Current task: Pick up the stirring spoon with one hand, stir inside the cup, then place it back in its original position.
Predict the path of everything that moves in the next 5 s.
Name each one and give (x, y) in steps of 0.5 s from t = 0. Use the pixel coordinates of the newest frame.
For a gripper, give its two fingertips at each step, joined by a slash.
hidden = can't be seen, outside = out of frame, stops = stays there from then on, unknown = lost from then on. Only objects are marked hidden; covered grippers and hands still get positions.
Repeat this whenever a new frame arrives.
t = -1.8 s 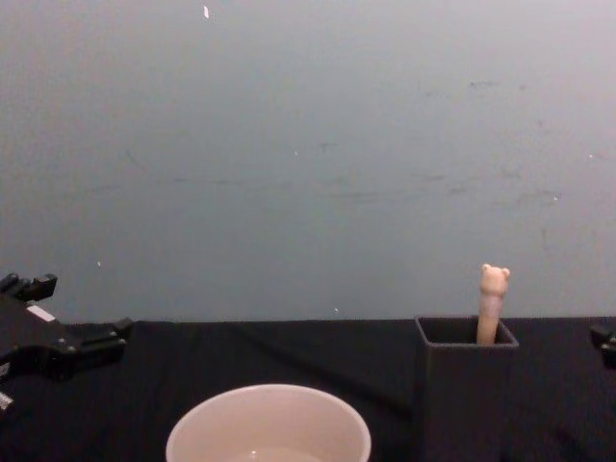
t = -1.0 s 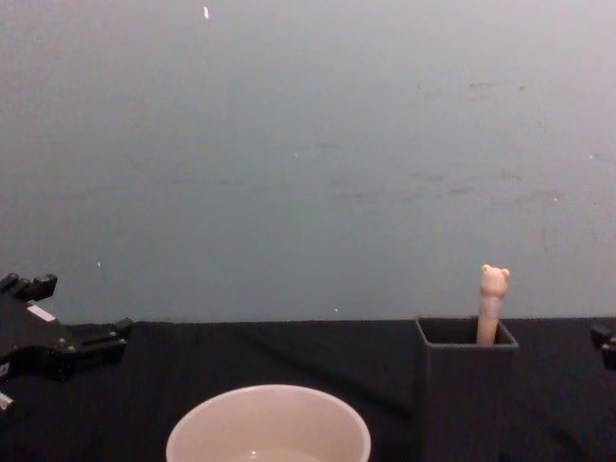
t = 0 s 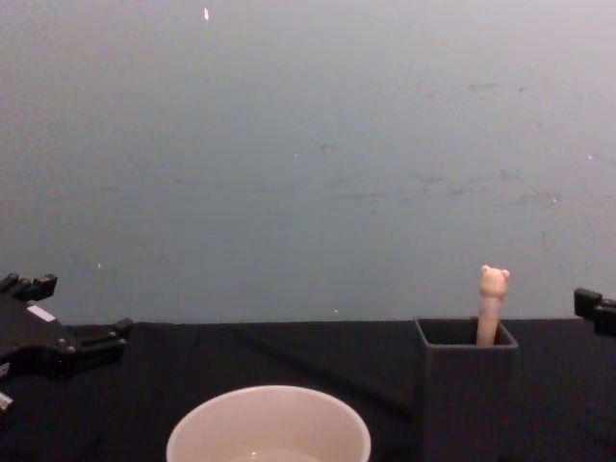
spoon with bear-shaped handle: (482, 368) (482, 368) (482, 368) (482, 368) (482, 368) (482, 368) (482, 368) (489, 367) (489, 367) (487, 346) (484, 325)
robot's right gripper: (584, 301)/outside (531, 299)/(592, 267) (485, 305)/(544, 281) (467, 306)/(527, 285) (464, 300)/(524, 282) (464, 301)/(524, 283) (472, 298)/(513, 286) (489, 294)/(503, 290) (490, 294)/(503, 290) (488, 293)/(501, 289) (486, 265)/(499, 262)

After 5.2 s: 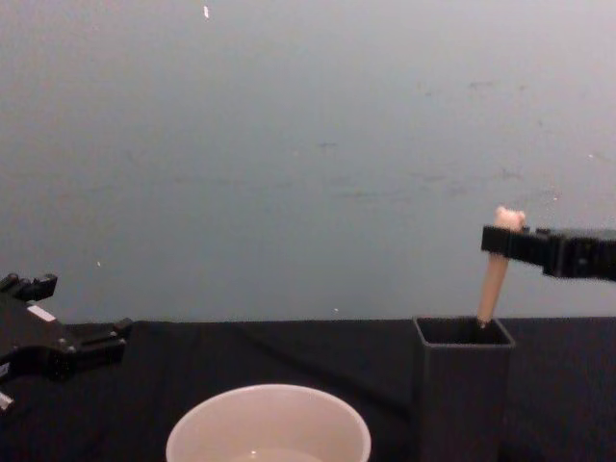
spoon with bear-shaped handle: (483, 317) (493, 250) (487, 190) (408, 227) (356, 273) (322, 326) (288, 378) (260, 400) (247, 395) (281, 373) (318, 388)
robot's right gripper: (491, 242)/(505, 240) (509, 170)/(522, 171) (510, 107)/(523, 110) (434, 118)/(448, 121) (357, 209)/(371, 207) (329, 259)/(343, 254) (288, 305)/(303, 296) (235, 331)/(251, 320) (226, 320)/(242, 311) (264, 293)/(279, 285) (319, 310)/(333, 300)

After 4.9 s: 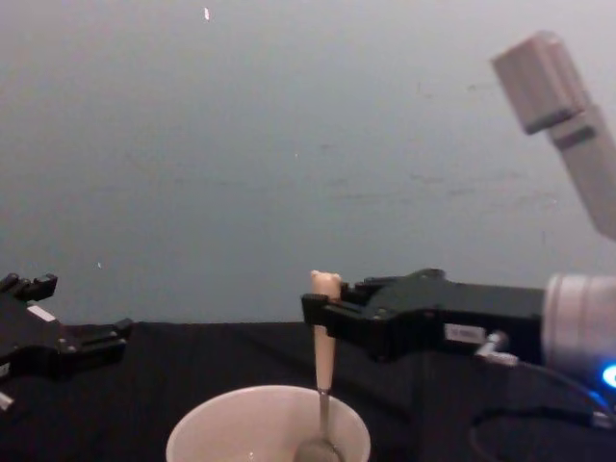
spoon with bear-shaped handle: (322, 381) (302, 417) (244, 422) (223, 394) (275, 370) (307, 382) (271, 408) (247, 404) (260, 385) (287, 382) (271, 391)
robot's right gripper: (309, 305)/(323, 296) (300, 343)/(314, 331) (231, 347)/(246, 335) (205, 320)/(221, 309) (262, 293)/(276, 284) (309, 313)/(322, 304) (269, 336)/(283, 325) (214, 330)/(230, 319) (242, 309)/(257, 300) (287, 315)/(301, 304) (257, 347)/(271, 334)

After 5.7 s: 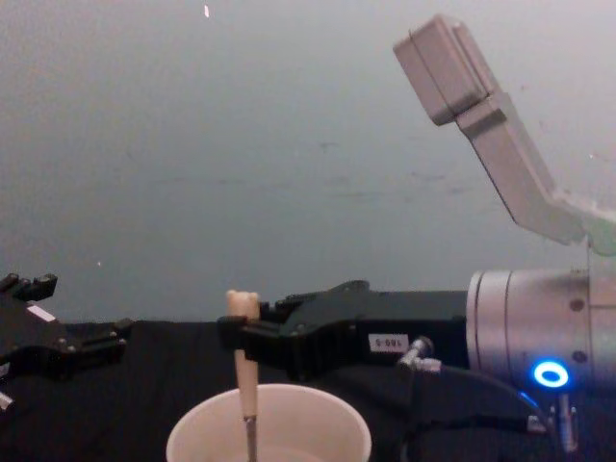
spoon with bear-shaped handle: (250, 403) (285, 376) (300, 356) (320, 326) (363, 278) (406, 229) (449, 201) (485, 210) (489, 255) (479, 305) (475, 335)
robot's right gripper: (232, 328)/(247, 318) (275, 298)/(290, 290) (291, 280)/(306, 273) (311, 243)/(326, 239) (351, 177)/(366, 177) (418, 142)/(432, 144) (476, 111)/(489, 114) (509, 125)/(522, 127) (504, 176)/(518, 177) (487, 230)/(501, 231) (480, 268)/(494, 268)

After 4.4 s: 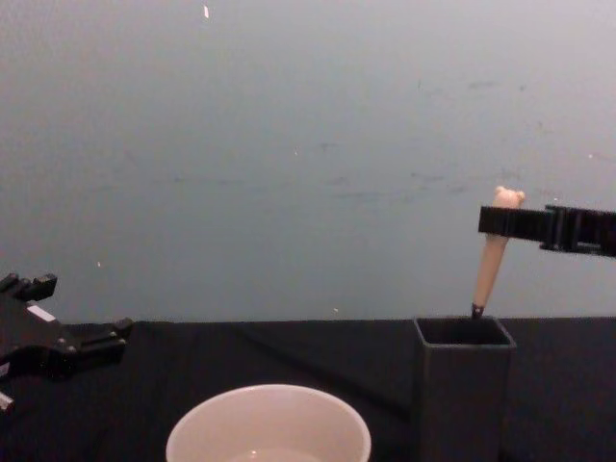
spoon with bear-shaped handle: (479, 299) (476, 329) (472, 357) (473, 366) stops
robot's right gripper: (489, 223)/(503, 223) (481, 262)/(495, 262) (476, 284)/(490, 284) (475, 295)/(489, 295) (476, 295)/(490, 294) (458, 293)/(499, 292) (454, 259)/(518, 257) (529, 192)/(609, 186) (549, 317)/outside (544, 337)/outside (545, 335)/outside

